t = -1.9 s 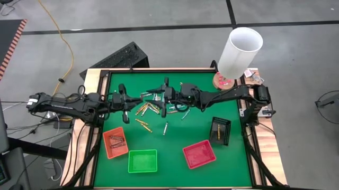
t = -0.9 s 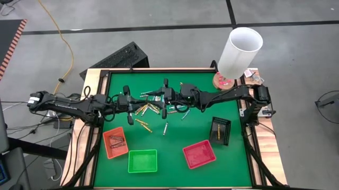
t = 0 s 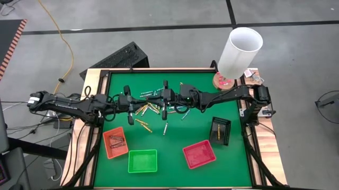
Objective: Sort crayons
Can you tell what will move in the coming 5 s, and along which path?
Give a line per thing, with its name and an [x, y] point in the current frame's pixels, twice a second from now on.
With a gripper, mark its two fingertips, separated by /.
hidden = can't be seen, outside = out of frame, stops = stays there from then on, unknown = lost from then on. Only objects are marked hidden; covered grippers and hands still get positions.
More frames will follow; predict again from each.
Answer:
brown crayon: [147, 100] [146, 98] [145, 106] [128, 123] [119, 133] stops
robot's left gripper: [146, 103]/[146, 103] [145, 99]/[146, 106] [128, 85]/[132, 91] [120, 82]/[124, 88] stops
robot's right gripper: [146, 98]/[146, 98] [147, 96]/[147, 96] [146, 103]/[146, 103] [128, 122]/[128, 122] [117, 134]/[117, 134] [118, 135]/[118, 135] [119, 136]/[119, 136] [119, 137]/[118, 136] [118, 137]/[118, 135] [116, 136]/[116, 134] [119, 128]/[119, 125]

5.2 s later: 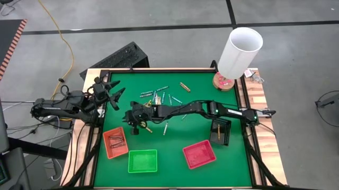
robot's left gripper: [120, 81]/[124, 88] [120, 81]/[124, 88] [120, 81]/[124, 88] [121, 87]/[126, 92] [123, 101]/[126, 104] [125, 114]/[126, 114] [122, 120]/[122, 120] [121, 126]/[121, 126] [121, 126]/[121, 126] [118, 125]/[118, 125] [117, 128]/[117, 128]
robot's right gripper: [122, 121]/[123, 118] [121, 120]/[121, 118] [119, 125]/[119, 122] [123, 131]/[122, 128] [134, 118]/[134, 115] [140, 117]/[139, 114] [141, 119]/[141, 116] [141, 119]/[141, 116] [142, 119]/[142, 117] [144, 120]/[144, 118] [145, 125]/[144, 122]

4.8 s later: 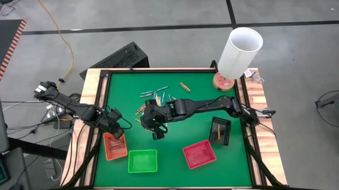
robot's left gripper: [117, 127]/[117, 127] [116, 130]/[116, 130] [113, 131]/[113, 131] [116, 123]/[116, 123] [115, 125]/[115, 125] [114, 130]/[114, 130] [129, 127]/[129, 127] [133, 106]/[133, 106] [140, 103]/[141, 105] [143, 101]/[145, 105] [144, 104]/[146, 107]
robot's right gripper: [144, 123]/[144, 121] [146, 125]/[145, 122] [146, 125]/[146, 122] [146, 125]/[146, 123] [147, 126]/[146, 123] [147, 128]/[147, 125] [151, 109]/[151, 106] [161, 96]/[162, 94] [168, 92]/[169, 90] stops

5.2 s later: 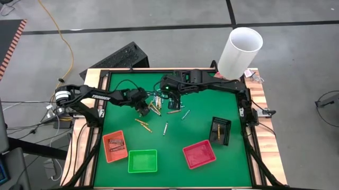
brown crayon: [140, 111] [140, 110] [140, 109] [139, 105] [136, 95] [129, 90] [119, 94] [120, 96] [122, 96] [124, 96] [128, 96]
robot's left gripper: [142, 104]/[145, 107] [143, 104]/[145, 106] [142, 105]/[142, 105] [144, 102]/[144, 102] [144, 87]/[144, 87] [127, 83]/[127, 83] [117, 88]/[117, 88] [117, 91]/[117, 91] [118, 91]/[118, 91] [122, 92]/[122, 92] [126, 93]/[126, 93]
robot's right gripper: [169, 93]/[170, 90] [169, 93]/[170, 90] [169, 94]/[169, 92] [167, 95]/[168, 93] [161, 94]/[162, 92] [142, 102]/[142, 99] [128, 100]/[128, 98] [127, 98]/[127, 95] [125, 99]/[126, 90] [125, 99]/[125, 90] [125, 98]/[126, 93]

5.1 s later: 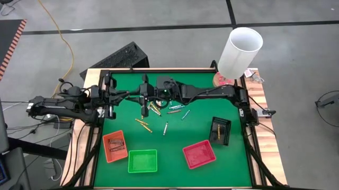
brown crayon: [129, 96] [129, 96] [133, 95] [136, 103] [130, 120] [118, 132] [117, 139] [116, 141] [114, 142] stops
robot's left gripper: [127, 93]/[127, 93] [128, 90]/[129, 92] [129, 89]/[131, 98] [122, 86]/[124, 94] [122, 86]/[124, 93] [122, 86]/[124, 93] [122, 86]/[124, 94] [122, 86]/[125, 94] [122, 86]/[125, 94] [123, 88]/[126, 95] [140, 96]/[143, 103]
robot's right gripper: [126, 97]/[126, 94] [127, 95]/[127, 95] [132, 98]/[132, 97] [136, 109]/[136, 109] [132, 121]/[132, 121] [116, 135]/[116, 135] [118, 140]/[118, 140] [119, 141]/[119, 140] [118, 142]/[117, 137] [135, 113]/[135, 108] [165, 98]/[166, 93]

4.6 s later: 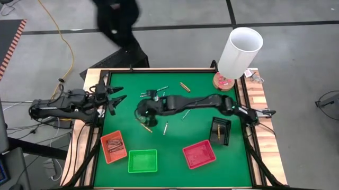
robot's left gripper: [123, 89]/[126, 96] [145, 96]/[147, 104] [163, 103]/[165, 110] [151, 96]/[152, 104] [128, 91]/[129, 99] [123, 89]/[124, 97] stops
robot's right gripper: [144, 110]/[144, 105] [169, 96]/[171, 90] [179, 93]/[181, 87] [179, 101]/[180, 96] [173, 113]/[173, 108] [172, 113]/[172, 109] [169, 115]/[169, 111] [168, 114]/[168, 110] [169, 115]/[169, 111] [170, 113]/[170, 113] [162, 109]/[162, 109]

